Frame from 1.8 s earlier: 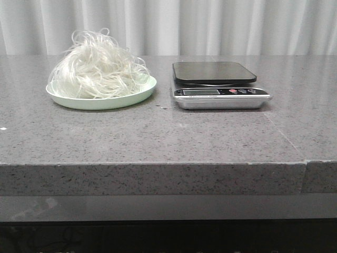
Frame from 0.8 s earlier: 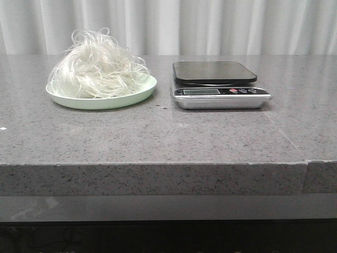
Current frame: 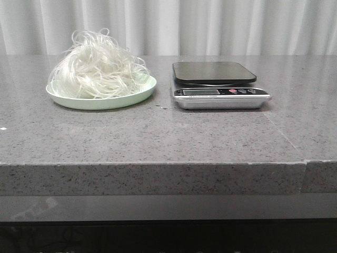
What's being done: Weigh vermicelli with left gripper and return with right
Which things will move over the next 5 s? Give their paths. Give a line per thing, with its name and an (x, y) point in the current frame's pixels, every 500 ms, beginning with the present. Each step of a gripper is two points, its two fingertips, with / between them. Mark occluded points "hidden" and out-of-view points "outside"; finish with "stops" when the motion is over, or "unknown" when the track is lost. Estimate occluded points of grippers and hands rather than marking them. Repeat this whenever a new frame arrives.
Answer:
white vermicelli bundle: (98, 70) (98, 70) (98, 70) (98, 70) (98, 70) (100, 69) (108, 54) (158, 13) (206, 18) (210, 44) (207, 49)
left gripper: outside outside outside (14, 35)/(0, 27) (81, 67)/(47, 62) (91, 72)/(77, 68) (91, 62)/(77, 59) outside outside (219, 14)/(205, 15) outside

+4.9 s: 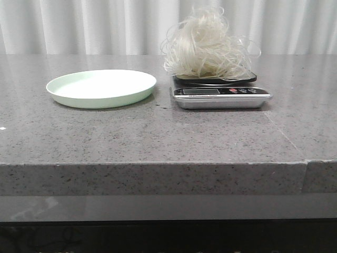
white vermicelli bundle: (207, 49) (207, 49) (207, 49) (207, 49) (207, 49) (208, 51) (208, 53) (209, 53) (186, 33) (127, 23) (95, 57)
right gripper: outside outside outside outside outside outside outside (193, 36)/(211, 33) (195, 31)/(212, 27) outside (78, 17)/(96, 14)

